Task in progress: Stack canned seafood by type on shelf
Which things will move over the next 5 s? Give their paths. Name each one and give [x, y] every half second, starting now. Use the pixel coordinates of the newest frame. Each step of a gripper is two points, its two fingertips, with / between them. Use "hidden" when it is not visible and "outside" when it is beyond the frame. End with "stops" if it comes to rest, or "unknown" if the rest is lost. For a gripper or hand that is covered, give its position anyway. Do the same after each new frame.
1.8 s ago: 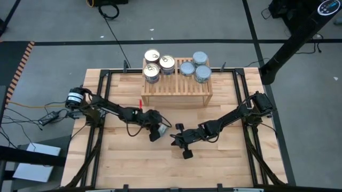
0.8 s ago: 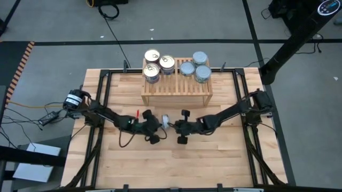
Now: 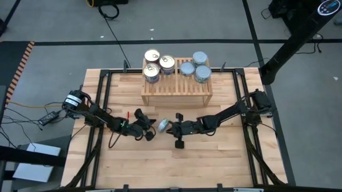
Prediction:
robot's right gripper: [166, 133]/[166, 131] [166, 133]/[166, 127] [168, 131]/[166, 123] [169, 131]/[165, 120] [166, 130]/[162, 119] [166, 128]/[161, 118] [167, 127]/[162, 119] [167, 126]/[163, 119] [169, 126]/[165, 119] [169, 124]/[166, 116] [168, 123]/[166, 118]

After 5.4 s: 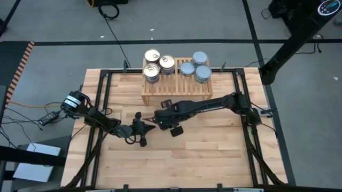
short light-blue can: hidden hidden [186, 80] [186, 72] [185, 70] [185, 68] [186, 67] hidden hidden hidden hidden
robot's right gripper: [168, 122]/[167, 117] [171, 117]/[170, 113] [186, 91]/[187, 86] [188, 78]/[188, 73] [186, 73]/[186, 69] [187, 70]/[187, 65] [187, 73]/[187, 63] [188, 72]/[189, 63] [188, 72]/[190, 61] [187, 74]/[190, 64] [187, 75]/[190, 65]

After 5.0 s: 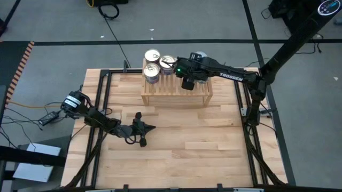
robot's right gripper: [187, 75]/[190, 65] [187, 71]/[189, 63] [187, 66]/[188, 66] [175, 74]/[175, 73] [164, 87]/[164, 87] [176, 97]/[176, 97] [191, 103]/[191, 103] [200, 105]/[200, 105] [207, 107]/[207, 107] [211, 107]/[211, 107] [213, 106]/[213, 106]

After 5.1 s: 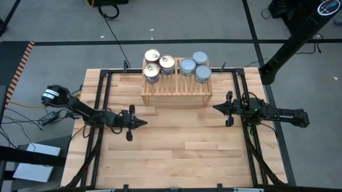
robot's left gripper: [148, 124]/[148, 124] [146, 116]/[146, 116] [140, 112]/[140, 112] [134, 105]/[134, 105] stops
robot's right gripper: [213, 106]/[213, 106] [213, 106]/[213, 106] [213, 106]/[213, 106] [213, 106]/[213, 106] [213, 102]/[213, 102] [215, 96]/[215, 96] stops

